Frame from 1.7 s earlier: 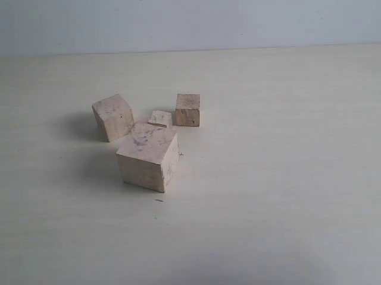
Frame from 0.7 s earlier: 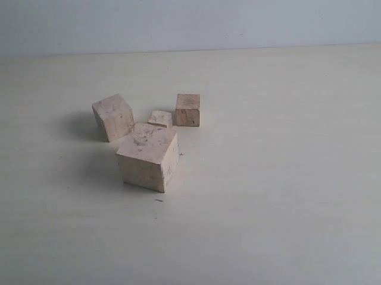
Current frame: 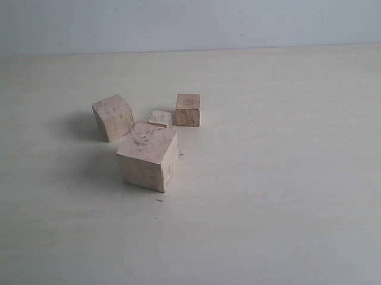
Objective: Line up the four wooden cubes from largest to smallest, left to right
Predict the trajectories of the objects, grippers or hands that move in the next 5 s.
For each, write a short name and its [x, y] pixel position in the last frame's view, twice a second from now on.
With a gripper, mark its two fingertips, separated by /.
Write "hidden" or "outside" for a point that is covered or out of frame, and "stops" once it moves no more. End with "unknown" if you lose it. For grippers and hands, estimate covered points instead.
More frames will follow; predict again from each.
largest wooden cube: [148, 156] [148, 156] [148, 156] [148, 156] [148, 156] [148, 156] [148, 156] [118, 157] [92, 154] [103, 146] [113, 142]
robot's right gripper: outside [284, 42]/[284, 42] [228, 43]/[229, 43] [168, 142]/[173, 134] [147, 144]/[168, 100] [149, 157]/[172, 118] [136, 174]/[157, 134] [107, 139]/[120, 103] [85, 171]/[88, 130] [106, 158]/[112, 121] [112, 158]/[115, 121]

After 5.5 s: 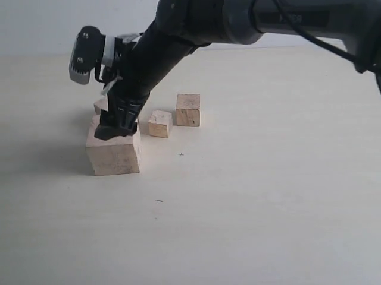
second-largest wooden cube: [116, 114] [116, 114] [116, 114] [116, 114] [116, 114] [121, 107] [144, 60] [154, 80] [159, 120] [163, 150] [159, 148]
robot's right gripper: [99, 138]/[108, 94] [64, 45]/[103, 22] [81, 88]/[115, 65] [88, 102]/[119, 80] [96, 107]/[126, 85] [100, 106]/[123, 89] [106, 45]/[127, 20] [148, 82]/[156, 59] [157, 143]/[154, 119] [150, 156]/[145, 131] [147, 150]/[145, 125]

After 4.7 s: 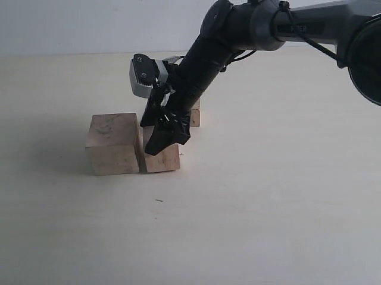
largest wooden cube: [113, 144] [113, 144] [113, 144] [113, 144] [113, 144] [112, 144] [109, 145] [105, 145] stops
second-largest wooden cube: [161, 148] [158, 148] [160, 148] [160, 148] [158, 148] [153, 150] [149, 151] [146, 152] stops
third-largest wooden cube: [188, 110] [188, 110] [188, 110] [188, 110] [186, 108] hidden hidden [186, 108] [186, 108] [186, 108] [190, 100]
robot's right gripper: [149, 153]/[145, 128] [142, 134]/[143, 109] [169, 135]/[172, 110] [187, 143]/[193, 122] [180, 144]/[187, 125] [174, 146]/[183, 127] [173, 149]/[184, 132] [183, 135]/[193, 117] [187, 107]/[199, 81] [183, 106]/[195, 83] [185, 113]/[193, 94]

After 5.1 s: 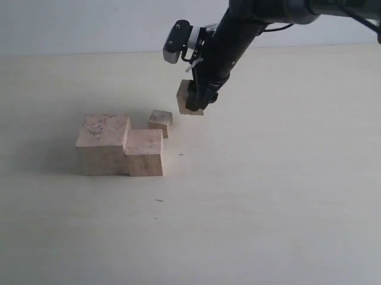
third-largest wooden cube: [190, 97] [195, 142] [183, 144] [180, 152] [178, 153] [177, 153] [177, 153] [173, 153] stops
robot's right gripper: [190, 109]/[197, 89] [197, 152]/[195, 132] [185, 156]/[182, 135] [183, 164]/[180, 144] [179, 164]/[177, 143] [178, 154]/[179, 130] [202, 146]/[205, 121] [191, 151]/[197, 128] [196, 130]/[205, 105] [161, 82]/[187, 78] [132, 66]/[163, 69]

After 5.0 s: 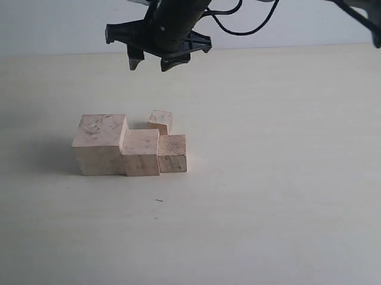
smallest wooden cube: [160, 123] [160, 123] [160, 123] [162, 123] [173, 102] [208, 68] [231, 78] [219, 112] [207, 146] [204, 154] [203, 154]
robot's right gripper: [132, 66]/[163, 69] [149, 108]/[178, 111] [147, 109]/[174, 114] [149, 116]/[173, 120] [157, 96]/[181, 93] [194, 59]/[214, 50] [231, 121]/[235, 105] [208, 160]/[207, 141] [201, 159]/[202, 141] [199, 162]/[207, 140] [221, 143]/[236, 126]

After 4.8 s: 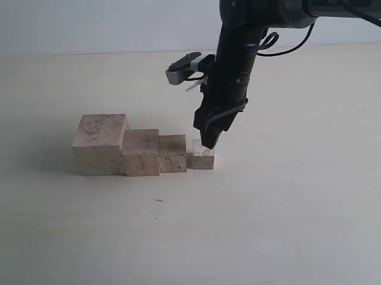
smallest wooden cube: [203, 154] [203, 154] [203, 154] [202, 154] [201, 154] [199, 154] [194, 153] stops
robot's right gripper: [207, 147]/[223, 130] [224, 144]/[241, 128] [228, 159]/[244, 143] [223, 160]/[238, 143] [219, 156]/[234, 140] [217, 164]/[232, 148] [210, 161]/[226, 146] [224, 129]/[243, 113] [246, 60]/[274, 44] [252, 54]/[259, 51] [223, 38]/[223, 38]

